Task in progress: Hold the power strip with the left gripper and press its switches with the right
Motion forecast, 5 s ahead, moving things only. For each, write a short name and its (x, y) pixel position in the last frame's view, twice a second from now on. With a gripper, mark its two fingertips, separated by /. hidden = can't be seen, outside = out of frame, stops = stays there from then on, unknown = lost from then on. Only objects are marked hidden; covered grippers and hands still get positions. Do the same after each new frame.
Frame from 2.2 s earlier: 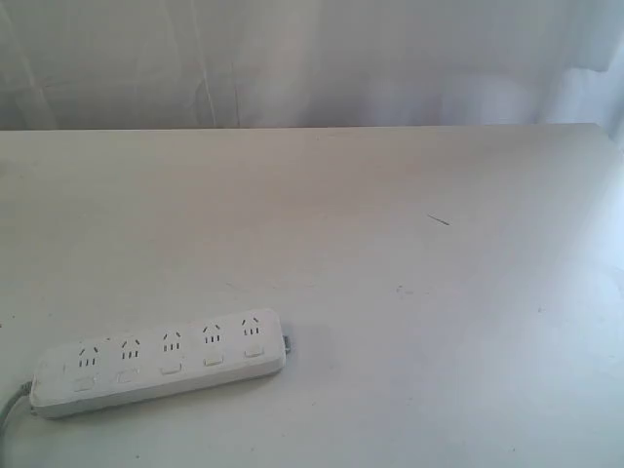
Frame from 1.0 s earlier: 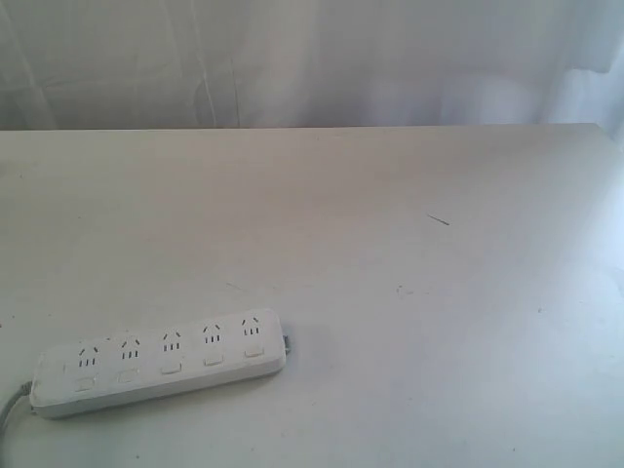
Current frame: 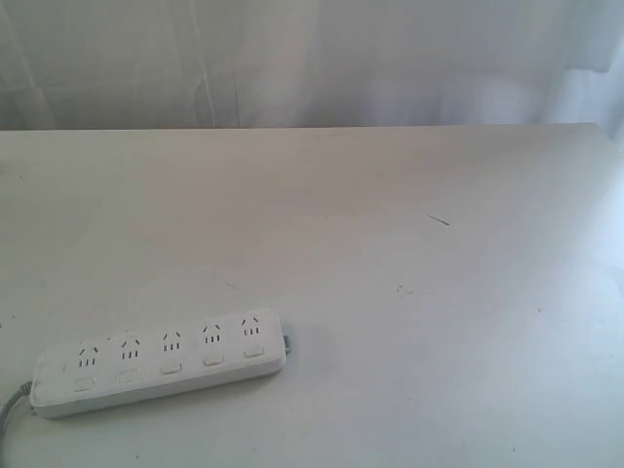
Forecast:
robot's left gripper: outside outside outside outside outside outside outside outside (61, 254)/(61, 260) (102, 267)/(99, 293) (131, 241)/(129, 348)

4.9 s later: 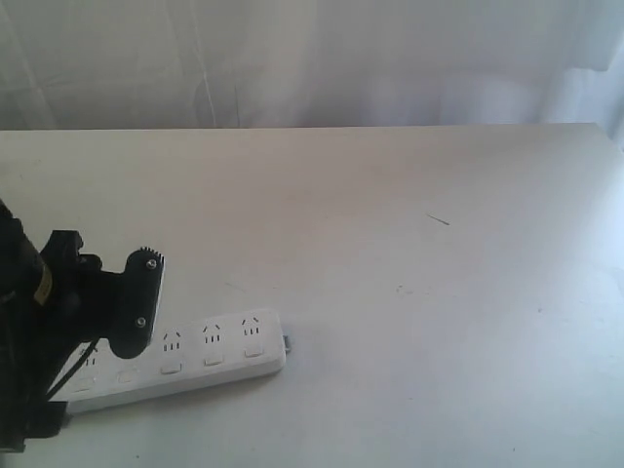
white power strip: (160, 363) (160, 363) (160, 363) (160, 363) (160, 363) (160, 363) (160, 363) (160, 363) (160, 363) (160, 362) (173, 356)
robot's left gripper: (130, 232)/(129, 340) (136, 242)/(133, 348) (126, 244)/(136, 348) (117, 252)/(126, 356) (122, 239)/(132, 342) (141, 243)/(146, 344) (145, 250)/(156, 339) (152, 257)/(159, 346) (138, 251)/(142, 340) (134, 263)/(140, 350) (136, 276)/(138, 346)

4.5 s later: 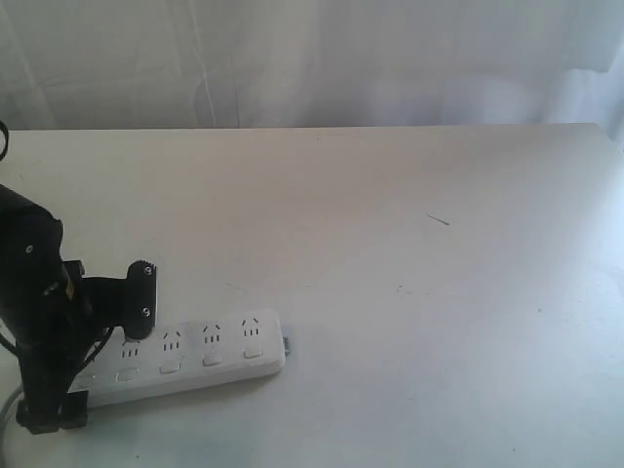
white power strip: (160, 362) (173, 356) (187, 350) (256, 333) (297, 325) (330, 369) (355, 346) (355, 355) stops
robot's left gripper: (134, 263)/(140, 350) (136, 276)/(138, 346) (145, 268)/(146, 338) (229, 227)/(229, 298) (262, 227)/(269, 294) (283, 258)/(279, 326) (302, 246)/(303, 311) (303, 250)/(304, 315) stops

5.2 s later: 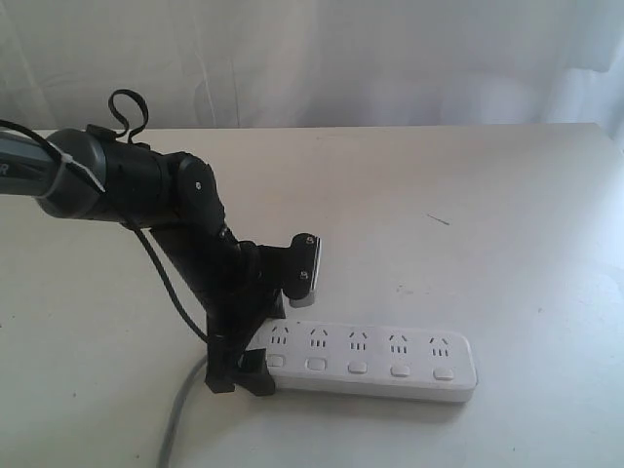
white power strip: (353, 359) (351, 363) (348, 359) (345, 356) (343, 356) (340, 356) stops
robot's left gripper: (301, 254)/(301, 319) (300, 256)/(299, 322) (300, 257)/(299, 323) (292, 256)/(296, 320) (289, 256)/(293, 319) stops
robot's right gripper: outside outside outside (506, 118)/(507, 117) (400, 243)/(400, 243) (353, 330)/(353, 330) (372, 356)/(372, 356) (335, 334)/(336, 334) (331, 367)/(331, 367) (328, 361)/(328, 361) (325, 356)/(326, 356)

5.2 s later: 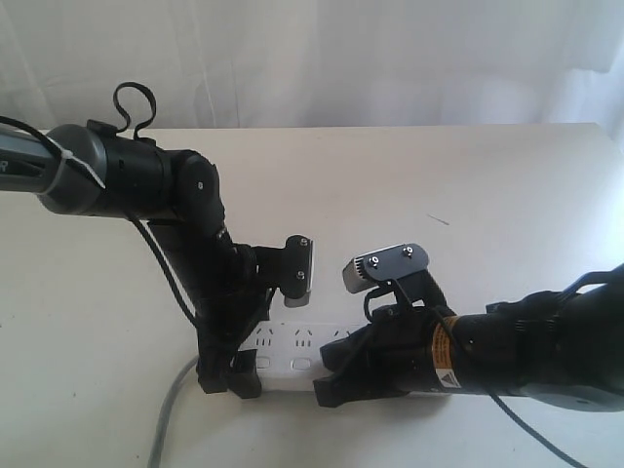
white power strip: (337, 357) (337, 358) (335, 356) (333, 350) (331, 344) (329, 343) stops
robot's right gripper: (327, 357)/(327, 357) (333, 358)/(333, 358) (332, 372)/(332, 372) (327, 376)/(327, 376) (361, 345)/(361, 345) (369, 334)/(369, 334) (359, 352)/(359, 351) (368, 337)/(368, 337) (354, 342)/(354, 342) (358, 338)/(359, 338) (358, 334)/(359, 334)

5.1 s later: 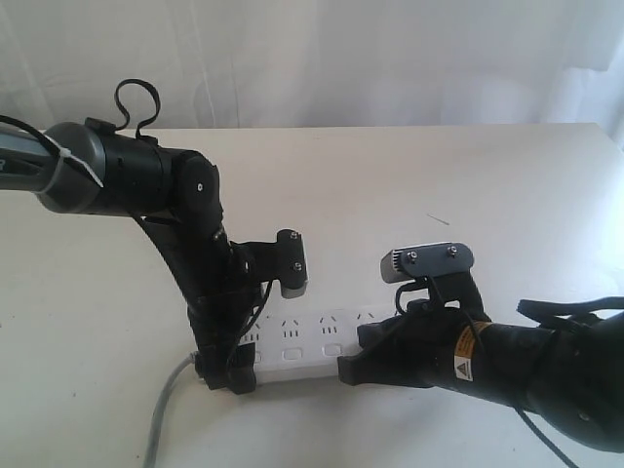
robot's right gripper: (360, 335)/(360, 335) (365, 341)/(366, 341) (363, 342)/(363, 342) (363, 344)/(363, 344) (364, 372)/(364, 372) (358, 342)/(358, 342) (368, 347)/(368, 347) (374, 356)/(374, 356) (371, 361)/(371, 361) (368, 363)/(368, 363) (411, 353)/(411, 353)

